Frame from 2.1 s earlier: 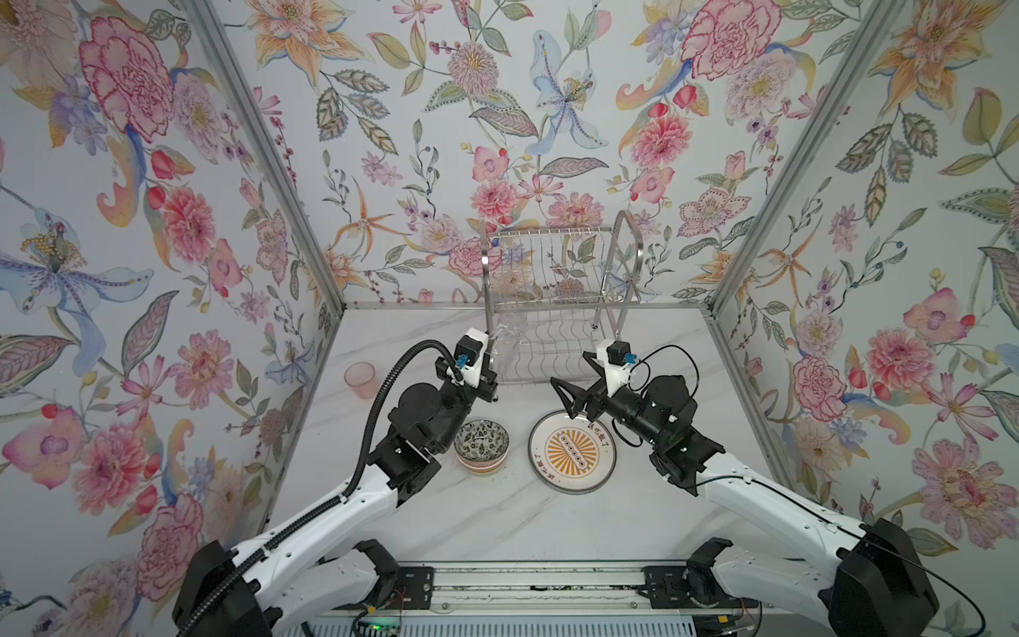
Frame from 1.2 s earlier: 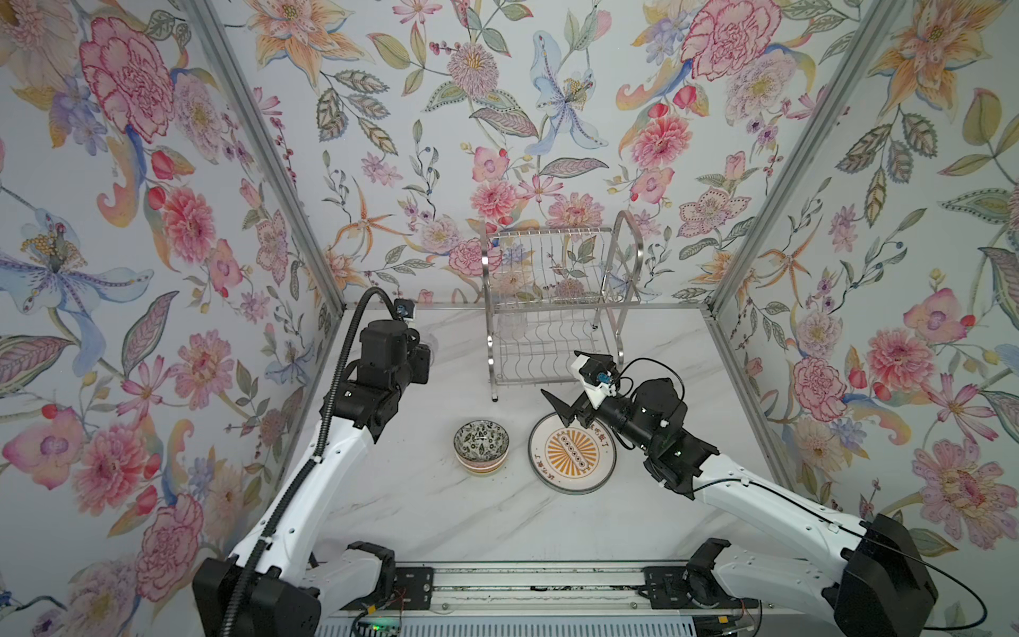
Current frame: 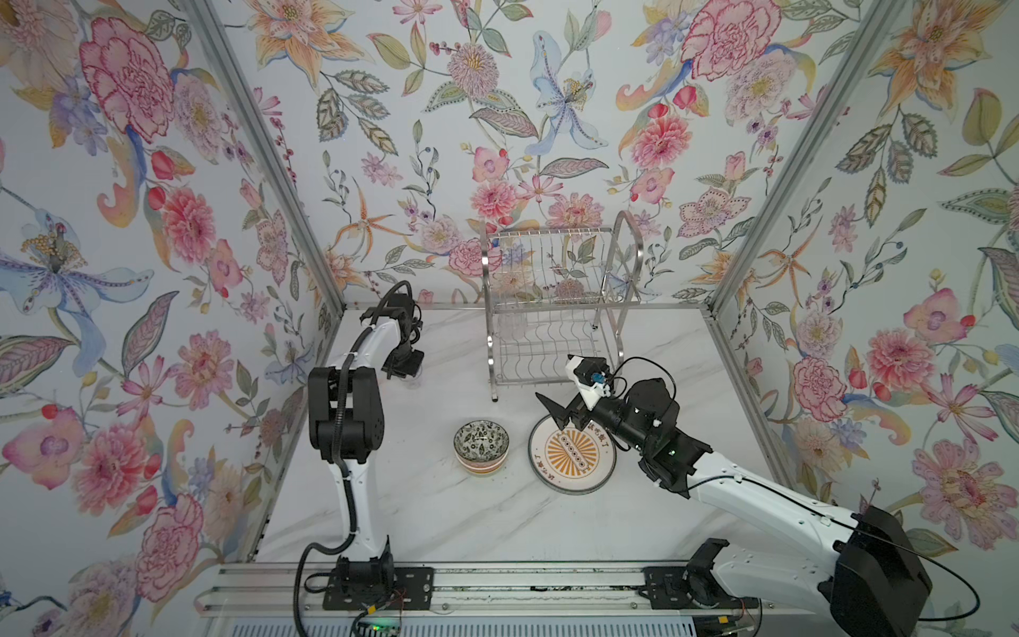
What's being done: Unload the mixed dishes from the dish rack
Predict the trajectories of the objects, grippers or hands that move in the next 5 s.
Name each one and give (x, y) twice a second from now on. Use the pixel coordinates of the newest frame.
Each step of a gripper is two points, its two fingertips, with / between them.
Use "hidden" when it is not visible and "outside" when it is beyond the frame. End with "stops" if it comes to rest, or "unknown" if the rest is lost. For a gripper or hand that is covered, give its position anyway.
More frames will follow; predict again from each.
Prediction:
robot's left gripper: (399, 374)/(403, 375) (395, 379)/(399, 380) (392, 375)/(398, 377) (387, 365)/(402, 370) (380, 338)/(406, 345) (388, 301)/(422, 310) (403, 324)/(444, 337) (414, 361)/(453, 381) (418, 371)/(457, 392) stops
robot's right gripper: (537, 393)/(568, 358) (536, 394)/(567, 359) (537, 392)/(569, 358) (538, 391)/(570, 357) (538, 391)/(570, 357) (538, 388)/(570, 356) (536, 382)/(565, 355) (517, 363)/(542, 337) (510, 344)/(534, 321) (502, 329)/(525, 307) (495, 325)/(515, 302)

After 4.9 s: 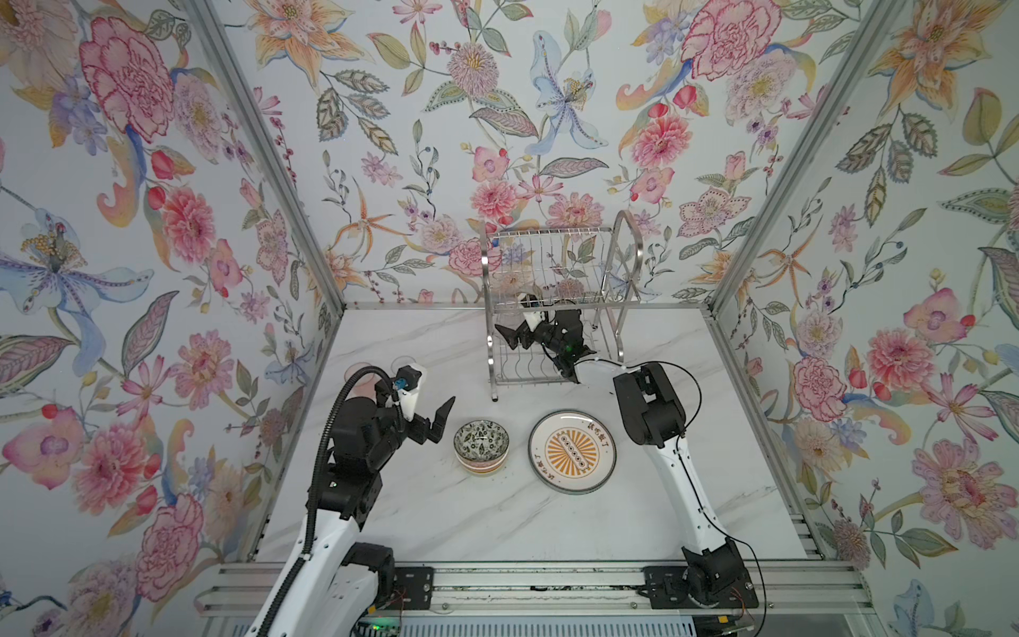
large clear glass: (511, 326) (511, 326) (511, 325) (516, 326) (521, 326) (533, 329) (545, 337) (558, 360) (567, 360) (559, 367) (552, 370)
robot's left gripper: (414, 376)/(454, 399) (413, 378)/(453, 400) (413, 382)/(453, 404) (414, 382)/(454, 405) (414, 377)/(454, 400) (415, 370)/(455, 393) (417, 366)/(457, 388) (432, 364)/(470, 390) (485, 369)/(515, 402) (516, 359)/(539, 387) (533, 355)/(545, 369)
robot's right gripper: (495, 324)/(517, 301) (495, 325)/(514, 303) (493, 321)/(510, 300) (499, 322)/(514, 305) (505, 326)/(519, 310) (517, 332)/(531, 315) (525, 341)/(540, 322) (537, 366)/(551, 349) (556, 353)/(563, 347) (555, 344)/(556, 352) (556, 346)/(556, 355)

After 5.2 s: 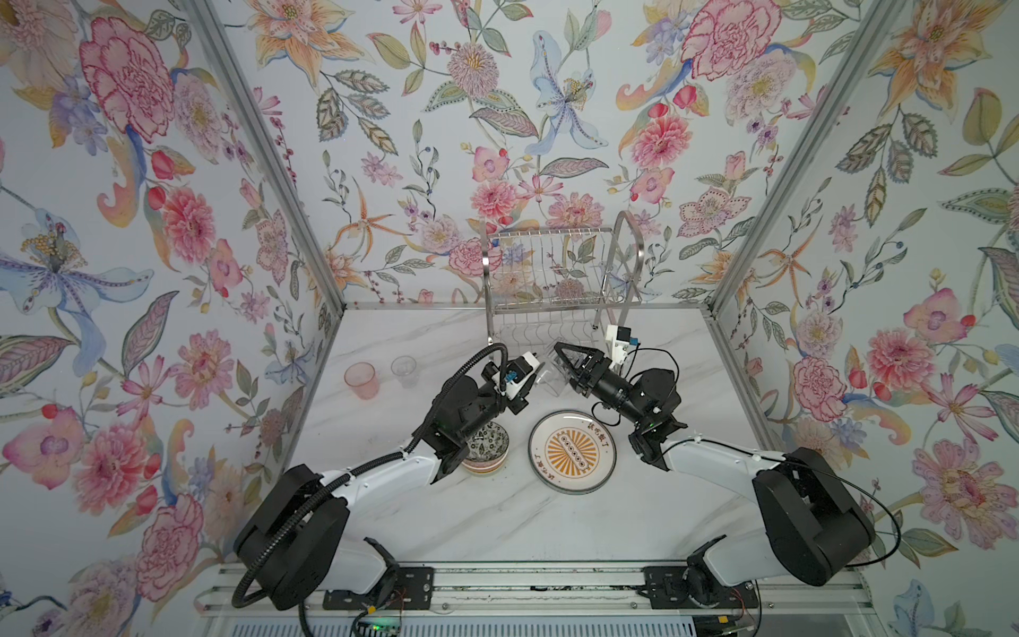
large clear glass: (549, 371) (546, 371) (506, 359) (465, 348) (425, 336) (425, 330) (440, 336) (442, 344) (443, 355) stops
robot's left gripper: (536, 355)/(544, 364) (536, 353)/(539, 355) (517, 352)/(521, 354) (460, 351)/(464, 353) (401, 343)/(405, 343) (404, 327)/(408, 327) (425, 333)/(428, 334) (428, 346)/(430, 347) (428, 353)/(431, 354) stops
robot's right gripper: (556, 345)/(555, 355) (558, 343)/(556, 354) (569, 336)/(579, 342) (555, 358)/(587, 339) (529, 382)/(563, 350) (530, 387)/(564, 354) (542, 387)/(578, 358) stops

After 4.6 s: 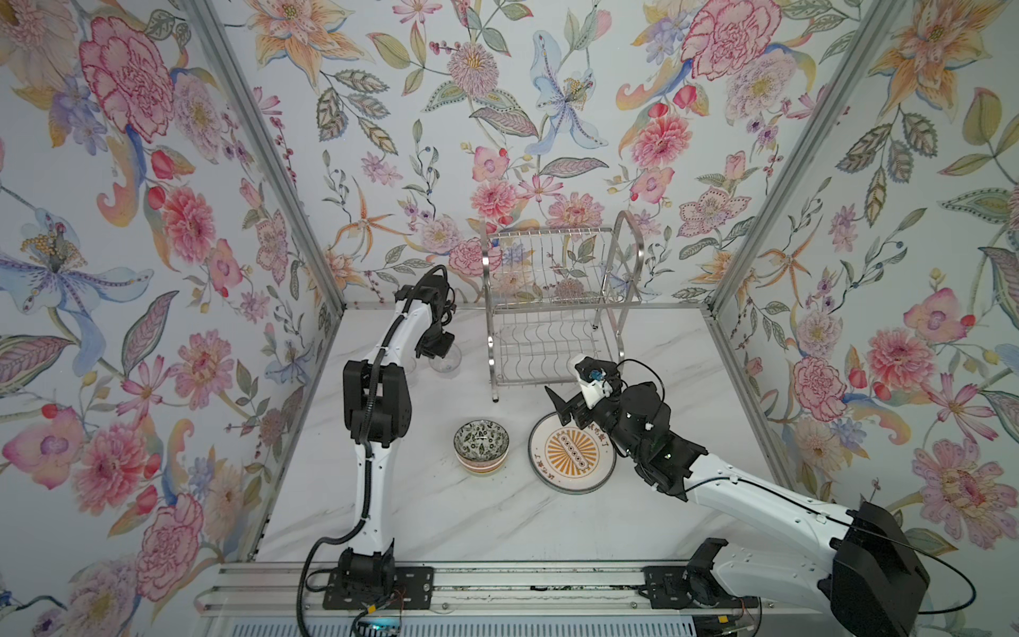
robot's left gripper: (430, 355)/(433, 356) (426, 354)/(433, 357) (420, 345)/(436, 351) (407, 301)/(436, 311) (391, 335)/(436, 347) (370, 384)/(416, 387) (358, 408)/(401, 403) (357, 400)/(400, 393) stops
robot's right gripper: (547, 387)/(584, 359) (544, 386)/(581, 359) (547, 387)/(584, 359) (563, 378)/(603, 352) (638, 344)/(688, 336) (689, 348)/(734, 362) (685, 350)/(728, 364) (698, 381)/(740, 400) (660, 396)/(701, 404) (657, 388)/(698, 393) (662, 387)/(704, 394)

